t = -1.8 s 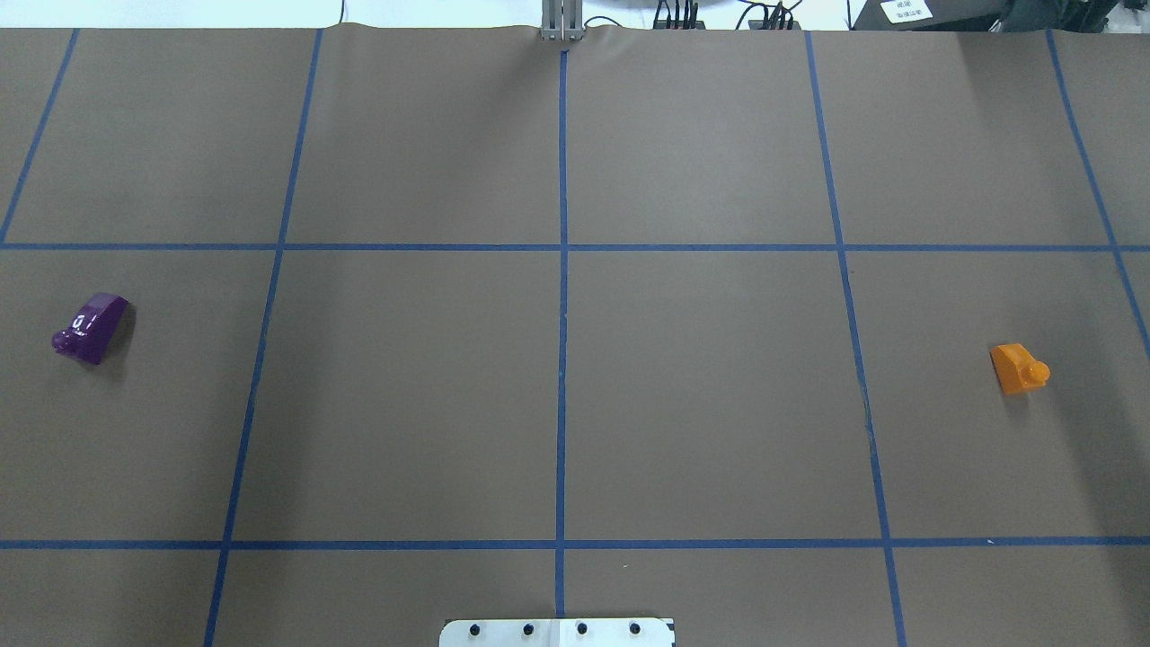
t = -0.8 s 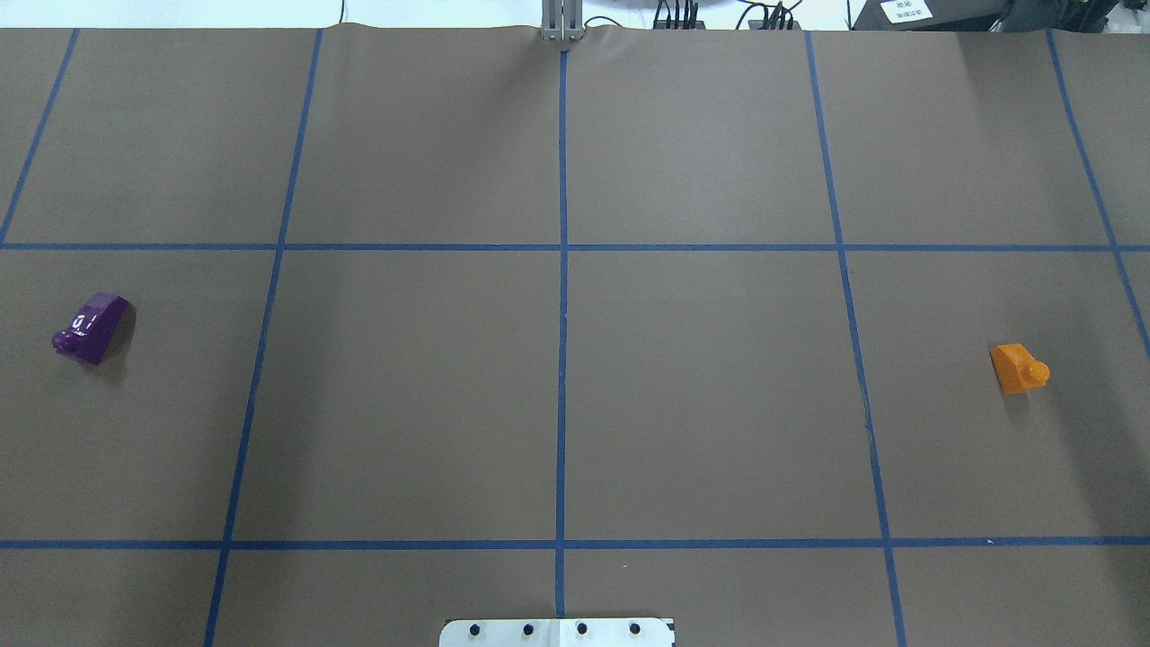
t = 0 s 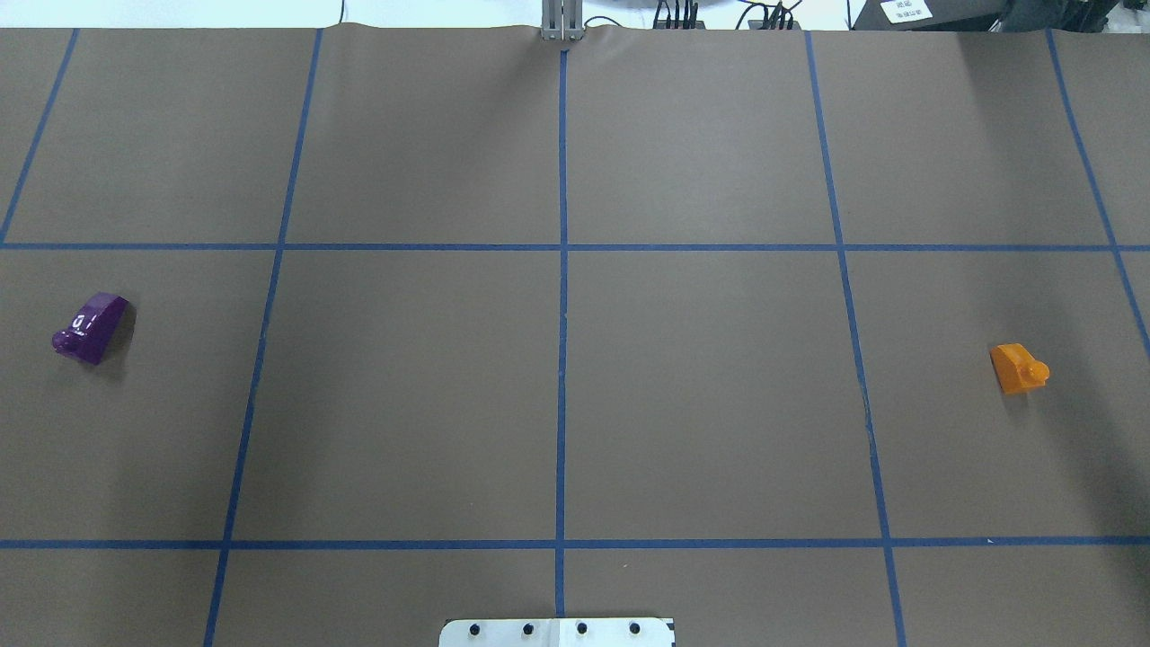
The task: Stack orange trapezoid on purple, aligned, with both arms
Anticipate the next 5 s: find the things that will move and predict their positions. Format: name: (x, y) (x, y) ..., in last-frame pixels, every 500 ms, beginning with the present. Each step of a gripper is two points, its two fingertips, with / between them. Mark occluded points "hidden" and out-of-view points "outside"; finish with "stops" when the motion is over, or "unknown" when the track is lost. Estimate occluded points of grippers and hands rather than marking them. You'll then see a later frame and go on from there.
purple trapezoid block: (92, 329) (92, 329) (92, 329) (92, 329) (94, 329) (97, 329) (124, 304) (269, 300) (460, 323) (539, 347) (560, 357)
robot's left gripper: outside outside outside (45, 301)/(102, 320) (64, 323)/(117, 341) (87, 333)/(108, 340) (109, 313)/(131, 320) (246, 294)/(271, 297) (465, 330)/(490, 332) (540, 357)/(565, 358) (555, 366)/(580, 367)
robot's right gripper: outside outside (1131, 261)/outside (1112, 268)/outside (1111, 268)/outside (1111, 268)/outside (1110, 267)/outside (1108, 265)/outside stops

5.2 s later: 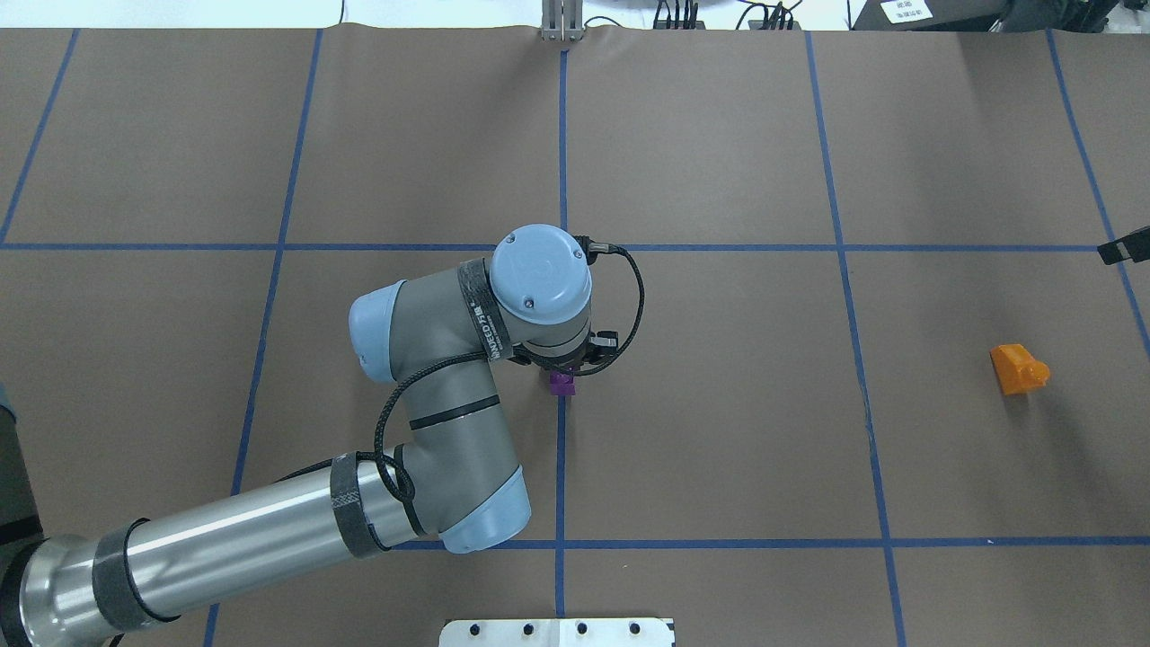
robot's left gripper: (556, 366)/(581, 367) (555, 367)/(580, 367) (554, 368)/(579, 369) (552, 373)/(585, 374) (537, 366)/(605, 369) (464, 328)/(538, 342) (203, 234)/(271, 266) (6, 164)/(72, 206) outside/(38, 207) stops
robot's right gripper: (1103, 256)/outside (1102, 254)/outside (1100, 252)/outside (1100, 251)/outside (1101, 252)/outside (1084, 262)/(1144, 242) (1084, 294)/(1147, 277) (1049, 326)/(1116, 318) (1010, 349)/(1074, 343) (1003, 359)/(1057, 354) (998, 366)/(1037, 362)

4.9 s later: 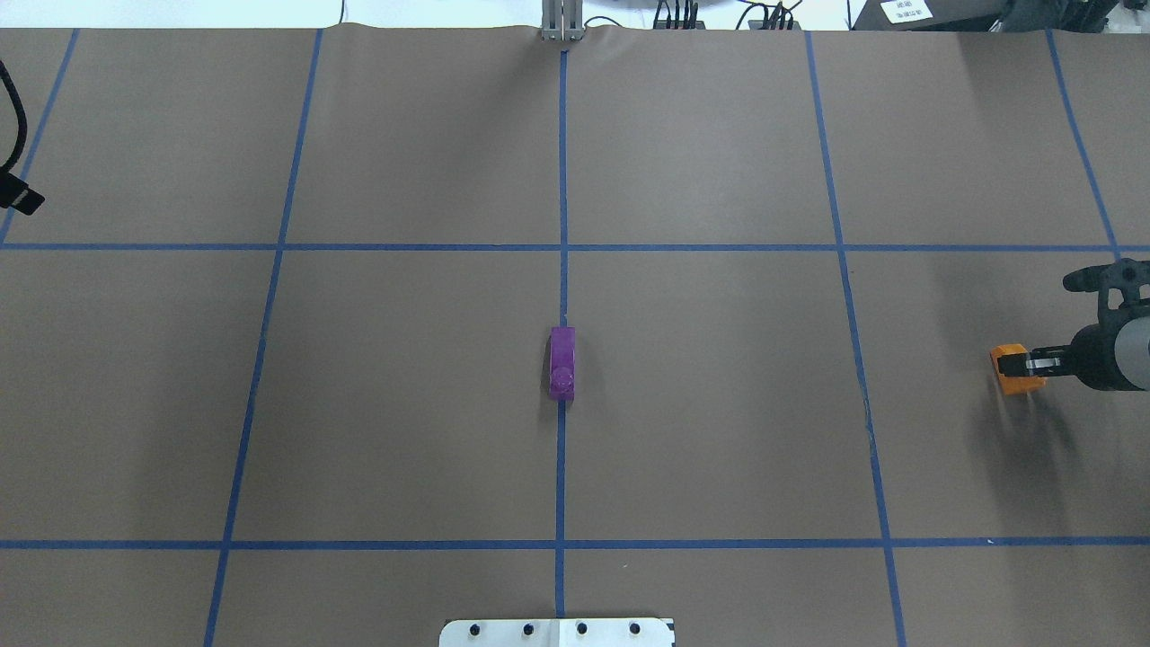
orange trapezoid block: (1019, 368) (1016, 368) (997, 358) (913, 324) (774, 318) (631, 332) (576, 353) (566, 364) stops
robot's left gripper: outside/(41, 207) outside/(42, 207) outside/(20, 211) outside outside outside stops
robot's right gripper: (999, 365)/(1038, 361) (997, 369)/(1028, 365) (980, 360)/(1004, 356) (903, 309)/(928, 307) (750, 295)/(779, 295) (607, 325)/(637, 326) (550, 349)/(578, 349) (551, 363)/(578, 363) stops

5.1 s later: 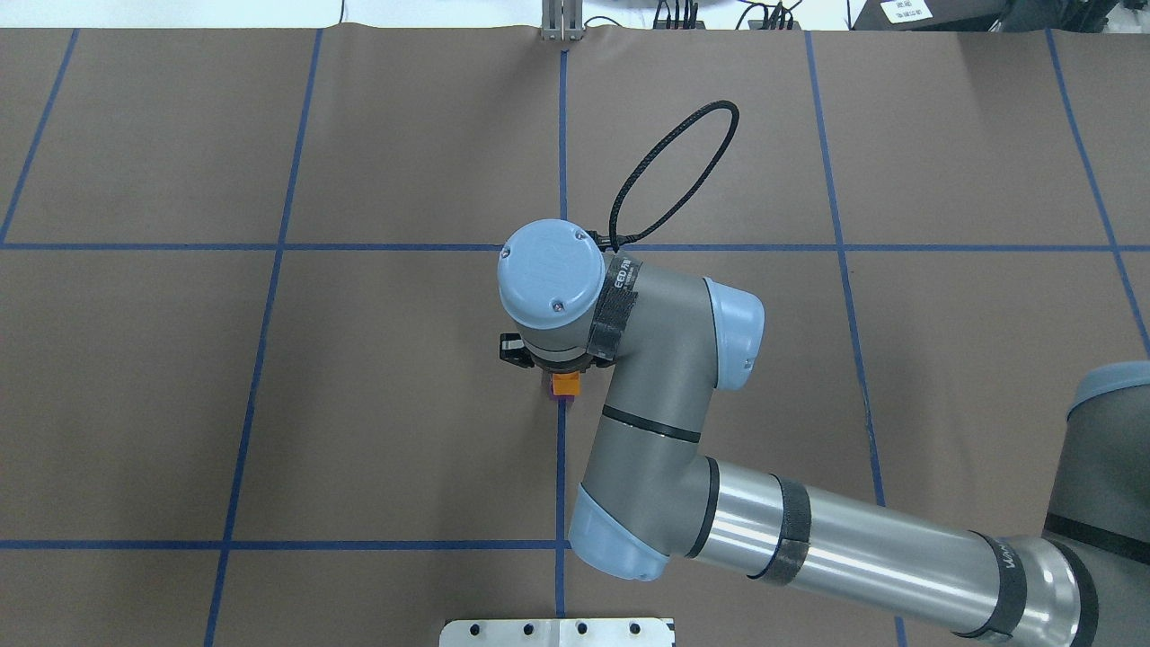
robot's right gripper: (552, 366)/(579, 366) (549, 367)/(576, 366) (541, 364)/(568, 363) (540, 359)/(567, 358) (538, 364)/(564, 362) (540, 365)/(566, 363) (543, 362)/(569, 361) (542, 368)/(568, 366) (542, 376)/(568, 374) (544, 377)/(570, 375) (531, 377)/(575, 374)

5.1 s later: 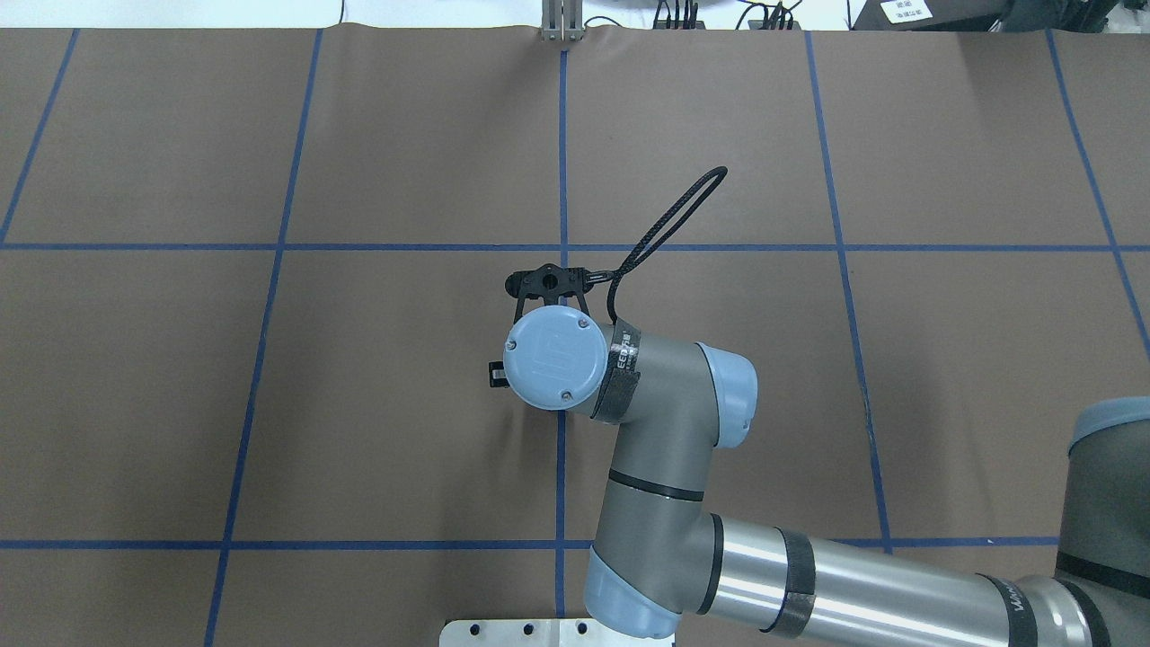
robot's right gripper: (527, 377)/(579, 374) (513, 371)/(584, 366) (571, 278)/(651, 275) (781, 169)/(858, 158) (1053, 170)/(1125, 147) outside outside outside stops

